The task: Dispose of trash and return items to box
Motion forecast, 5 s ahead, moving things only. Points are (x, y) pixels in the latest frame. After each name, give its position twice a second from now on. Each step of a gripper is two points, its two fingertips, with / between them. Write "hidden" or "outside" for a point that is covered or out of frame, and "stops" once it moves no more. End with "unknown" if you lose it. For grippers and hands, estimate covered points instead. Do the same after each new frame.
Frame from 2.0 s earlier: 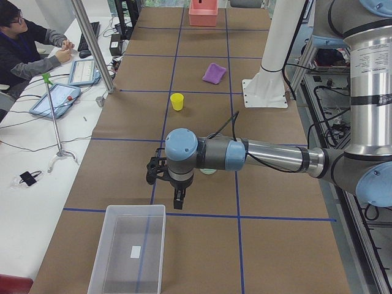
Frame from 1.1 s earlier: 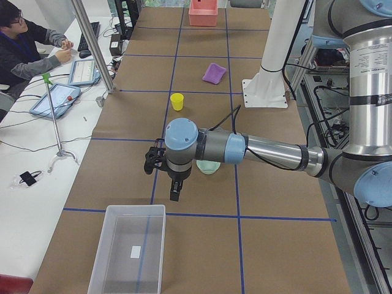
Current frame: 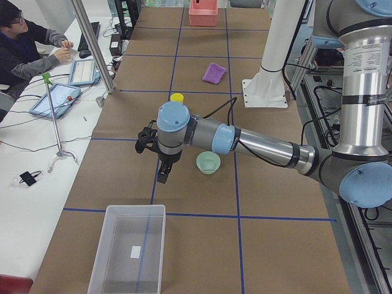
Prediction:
pale green bowl: (208, 163) (208, 163) (208, 163) (208, 163) (208, 163) (208, 163) hidden hidden hidden (134, 204) (134, 216)
robot's left gripper: (163, 180)/(172, 160) (176, 173)/(183, 155) (190, 173)/(196, 157) (197, 180)/(202, 165) (200, 177)/(203, 170) (203, 169)/(203, 169) (194, 162)/(194, 162) (169, 163)/(169, 163) (133, 189)/(133, 188) (120, 230)/(120, 229) (125, 238)/(126, 237)
robot's right gripper: (196, 5)/outside (192, 15)/(192, 9) (192, 21)/(192, 15) stops

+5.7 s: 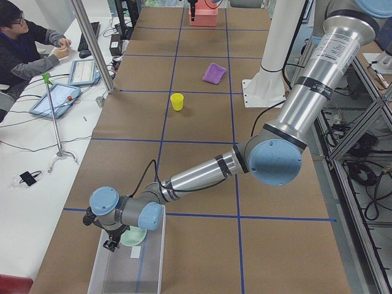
yellow cup: (177, 102) (177, 102) hidden hidden (177, 102) (177, 102) (177, 101) (177, 99) (162, 124) (146, 152) (130, 182)
robot's left gripper: (118, 246)/(127, 231) (103, 222)/(116, 201) (128, 166)/(133, 149) (164, 125)/(166, 110) (182, 112)/(183, 100) (181, 108)/(181, 95) (178, 111)/(178, 100) (178, 105)/(178, 105) (166, 101)/(166, 100) (146, 128)/(146, 127) (123, 189)/(123, 188)
robot's right gripper: (191, 23)/(191, 16) (191, 23)/(190, 16) (190, 23)/(190, 17) (189, 25)/(190, 18) (188, 30)/(189, 24) stops

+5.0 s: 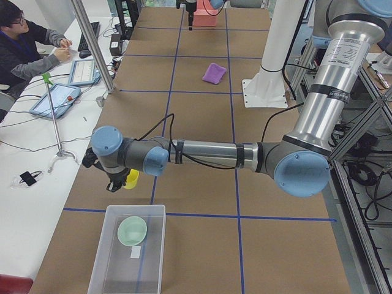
yellow cup: (130, 178) (127, 240) (130, 259) (129, 267) stops
purple cloth: (214, 73) (214, 73) (214, 73) (214, 73) (214, 73) (214, 73) (214, 73) (214, 73) (214, 72) (211, 69) (209, 65)
robot's left gripper: (123, 185)/(124, 184) (117, 250)/(118, 249) (122, 272)/(122, 271) (122, 273)/(126, 267) (110, 267)/(126, 245) (97, 240)/(113, 218) (105, 235)/(119, 212) (114, 238)/(126, 214) (115, 239)/(127, 215) stops
robot's right gripper: (188, 33)/(189, 26) (188, 33)/(189, 26) (189, 33)/(189, 26) (189, 33)/(189, 26) (190, 34)/(190, 27) (196, 40)/(197, 34) (205, 55)/(206, 47) (206, 63)/(208, 56) (207, 68)/(208, 62) (208, 68)/(208, 67) (206, 64)/(206, 64)

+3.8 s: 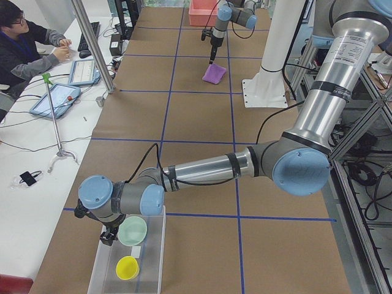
purple cloth: (214, 73) (212, 70) (210, 66) (206, 60) (197, 44) (191, 23) (188, 8) (193, 10) (198, 11) (202, 12) (202, 12)
robot's left gripper: (115, 239)/(127, 215) (115, 239)/(127, 215) (115, 239)/(127, 215) (131, 247)/(139, 222) (158, 225)/(162, 201) (175, 210)/(178, 187) (175, 206)/(178, 184) (174, 203)/(178, 181) stops
robot's right gripper: (207, 67)/(208, 61) (208, 68)/(208, 65) (208, 67)/(208, 66) (201, 54)/(201, 53) (192, 37)/(192, 37) (186, 15)/(186, 15) outside outside outside (198, 3)/(198, 1) (188, 3)/outside

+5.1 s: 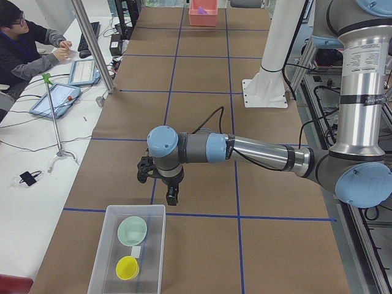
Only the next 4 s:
robot's right gripper: (187, 4)/outside (186, 5)/(187, 0) (191, 7)/(191, 2) (193, 8)/(192, 3) stops

